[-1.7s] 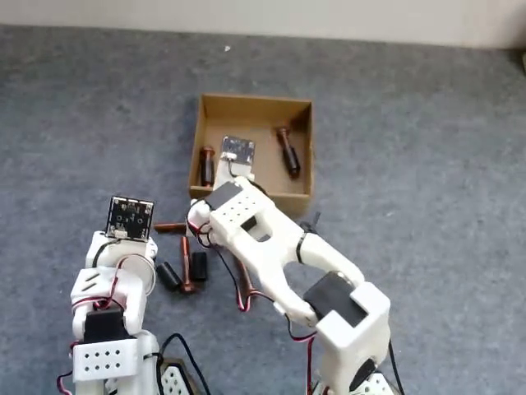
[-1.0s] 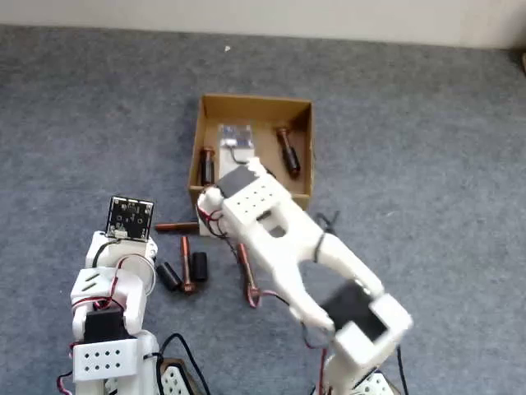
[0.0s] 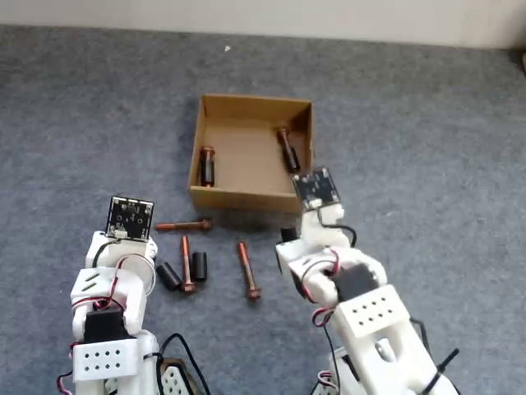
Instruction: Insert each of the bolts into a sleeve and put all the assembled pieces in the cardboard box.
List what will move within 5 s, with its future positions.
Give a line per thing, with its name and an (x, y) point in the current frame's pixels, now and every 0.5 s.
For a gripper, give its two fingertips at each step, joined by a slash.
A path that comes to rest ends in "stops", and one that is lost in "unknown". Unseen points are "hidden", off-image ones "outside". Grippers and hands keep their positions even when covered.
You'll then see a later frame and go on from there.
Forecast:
black sleeve: (290, 239) (311, 232) (311, 231) (312, 231) (312, 231) (312, 231) (312, 231) (301, 229) (284, 227) (270, 230) (266, 232)
copper bolt: (183, 225) (183, 225) (183, 225) (183, 225) (183, 225) hidden hidden hidden (215, 173) (249, 191) (259, 199)
left gripper: (132, 233)/(141, 235) (108, 213)/(136, 230) (133, 200)/(157, 227) (166, 197)/(180, 230) (187, 207)/(193, 233) (189, 216)/(192, 225) (182, 193)/(187, 201) (186, 170)/(198, 175) (207, 164)/(224, 165) (243, 180)/(260, 181) (254, 188)/(270, 189)
right gripper: (284, 239)/(299, 235) (304, 233)/(319, 230) (305, 232)/(320, 230) (305, 232)/(320, 230) (305, 232)/(321, 230) (305, 232)/(321, 230) (305, 232)/(321, 230) (291, 231)/(309, 227) (273, 230)/(292, 223) (258, 233)/(276, 223) (254, 235)/(271, 224)

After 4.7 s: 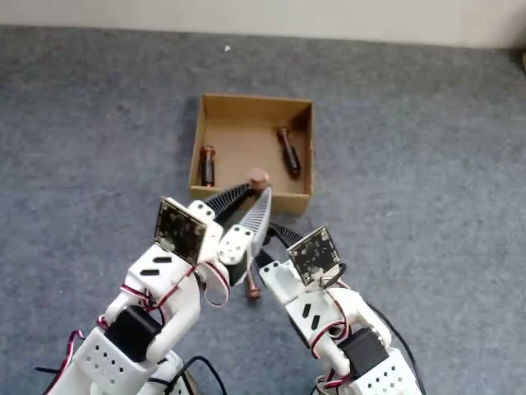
black sleeve: (266, 232) (265, 232) (269, 229) (268, 227) (265, 220) (264, 210) (267, 209) (278, 206) stops
copper bolt: (259, 197) (259, 201) (259, 207) (257, 205) (252, 187) (249, 162) hidden hidden hidden hidden hidden
left gripper: (253, 186)/(270, 187) (254, 190)/(270, 191) (253, 194)/(270, 196) (251, 194)/(268, 195) (246, 197)/(267, 200) (230, 199)/(255, 207) (196, 190)/(226, 194) (168, 189)/(191, 204) (163, 191)/(181, 213) (164, 194)/(177, 219) (165, 196)/(174, 224)
right gripper: (254, 235)/(271, 224) (254, 235)/(271, 224) (258, 232)/(275, 221) (257, 230)/(274, 219) (255, 223)/(273, 210) (253, 215)/(273, 201) (256, 214)/(276, 202) (268, 211)/(288, 200) stops

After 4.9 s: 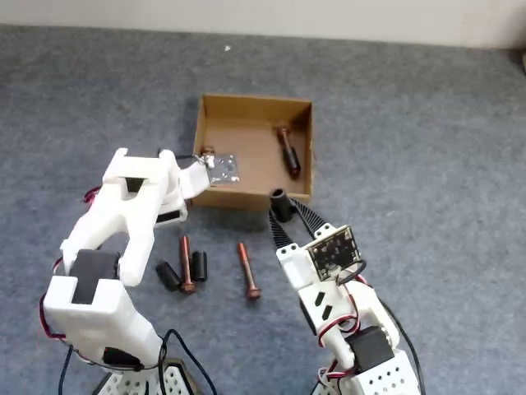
black sleeve: (281, 205) (281, 205) (281, 205) (281, 205) (281, 205) (281, 205) (278, 210) (272, 217) (266, 225) (268, 221) (273, 214)
left gripper: (164, 196)/(173, 225) (167, 195)/(174, 218) (165, 180)/(172, 205) (163, 174)/(171, 201) (164, 184)/(172, 211) (168, 197)/(173, 212) (184, 194)/(188, 202) (206, 182)/(213, 190) (228, 171)/(238, 178) (240, 164)/(252, 169) (249, 158)/(263, 160)
right gripper: (270, 211)/(291, 199) (270, 211)/(291, 199) (270, 211)/(291, 199) (270, 211)/(291, 199) (270, 211)/(291, 199) (270, 211)/(291, 199) (267, 215)/(287, 204) (261, 222)/(282, 211) (255, 229)/(276, 218) (258, 225)/(278, 214) (262, 219)/(283, 208)

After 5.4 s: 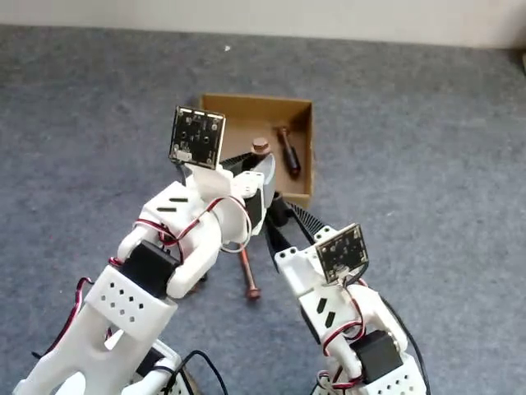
black sleeve: (277, 208) (276, 208) (276, 211) (281, 206) (287, 203) (293, 203) (299, 205) (299, 210) (270, 167) (268, 150) hidden
copper bolt: (261, 166) (251, 157) (265, 166) (266, 170) (281, 184) (292, 194) (299, 201) (300, 210) (271, 169) (269, 154) hidden
left gripper: (256, 153)/(272, 154) (245, 144)/(262, 144) (259, 154)/(276, 153) (261, 159)/(279, 157) (270, 165)/(292, 172) (232, 175)/(251, 182) (163, 186)/(174, 190) (119, 210)/(126, 212) (118, 220)/(125, 221) (104, 222)/(114, 222) (101, 222)/(111, 222)
right gripper: (266, 214)/(287, 202) (266, 214)/(286, 202) (265, 216)/(284, 203) (270, 211)/(290, 198) (277, 207)/(296, 192) (283, 206)/(302, 192) (289, 207)/(309, 195) (288, 212)/(307, 200) (261, 172)/(279, 162) (261, 155)/(277, 149) (268, 158)/(291, 150)

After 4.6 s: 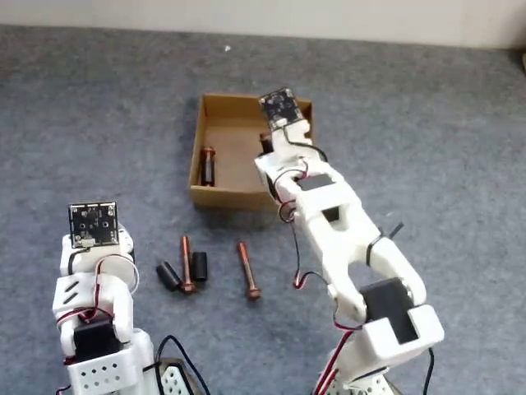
black sleeve: (269, 149) hidden (278, 163) (278, 164) (278, 164) (278, 164) (278, 164) hidden (278, 164) stops
copper bolt: (270, 153) hidden (279, 168) (279, 169) (279, 169) (279, 169) (279, 169) hidden (279, 169) stops
left gripper: (101, 222)/(111, 222) (97, 223)/(107, 222) (83, 224)/(94, 222) (82, 224)/(93, 222) (82, 224)/(93, 222) (82, 224)/(93, 222) (82, 224)/(93, 222) (82, 224)/(93, 222) (102, 217)/(125, 220) (138, 214)/(164, 240) (163, 221)/(175, 251)
right gripper: (262, 154)/(278, 148) (257, 165)/(280, 155) (208, 201)/(230, 188) (187, 249)/(210, 237) (180, 273)/(202, 262) (191, 268)/(210, 259) (193, 269)/(208, 263) (256, 221)/(270, 216) (323, 216)/(338, 215) (355, 208)/(370, 211) (362, 208)/(377, 212)

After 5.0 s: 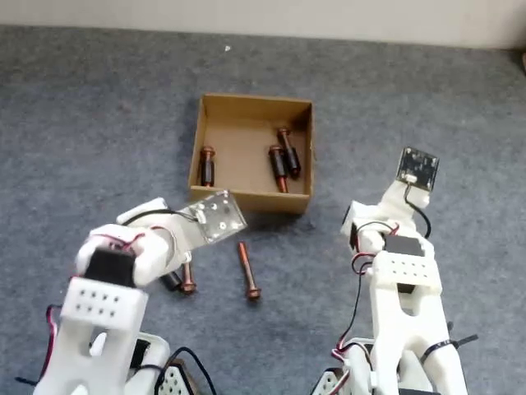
black sleeve: hidden hidden hidden hidden hidden hidden hidden hidden hidden (311, 190) (279, 206)
copper bolt: (248, 271) (248, 271) (248, 271) (248, 271) (252, 267) (239, 256) (242, 259) hidden hidden hidden (193, 174)
left gripper: (163, 221)/(175, 251) (204, 239)/(205, 272) (230, 252)/(223, 278) (256, 265)/(240, 284) (260, 268)/(251, 276) (246, 253)/(242, 263) (251, 256)/(247, 274) (256, 262)/(252, 271) (235, 215)/(239, 224) (215, 169)/(226, 176) (190, 162)/(206, 165)
right gripper: (362, 208)/(377, 212) (379, 210)/(394, 215) (383, 210)/(397, 216) (386, 211)/(400, 216) (386, 211)/(400, 216) (386, 211)/(400, 216) (386, 211)/(400, 216) (386, 211)/(400, 216) (347, 201)/(363, 201) (308, 192)/(326, 186) (268, 207)/(287, 198)

